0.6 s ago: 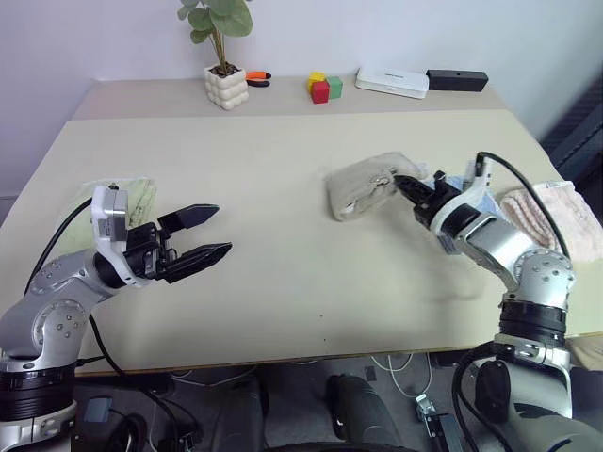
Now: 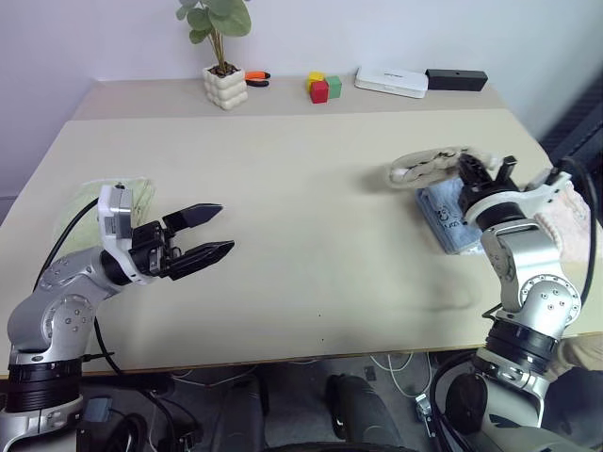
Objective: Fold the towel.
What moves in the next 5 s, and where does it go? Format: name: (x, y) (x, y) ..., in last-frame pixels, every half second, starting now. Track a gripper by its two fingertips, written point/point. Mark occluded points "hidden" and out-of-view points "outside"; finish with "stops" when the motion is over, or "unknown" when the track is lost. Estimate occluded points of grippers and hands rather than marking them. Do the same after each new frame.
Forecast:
folded beige towel: (441, 167) (451, 178) (462, 190) (464, 195) (464, 196) (466, 197) (470, 198) (474, 196) (478, 195) (484, 193) (483, 197)
left gripper: (223, 206)/(235, 243) (227, 206)/(238, 242) (230, 206)/(241, 241) (232, 206)/(244, 242) (231, 208)/(243, 243) (231, 208)/(243, 243) (231, 207)/(244, 242) (231, 211)/(243, 246) (232, 214)/(243, 251) stops
right gripper: (463, 155)/(461, 162) (471, 173)/(469, 180) (479, 191)/(477, 199) (465, 196)/(463, 211) (422, 187)/(426, 208) (407, 177)/(404, 207) (420, 169)/(399, 208) (440, 167)/(413, 199) (460, 165)/(426, 189) (483, 161)/(443, 177) (471, 169)/(434, 186)

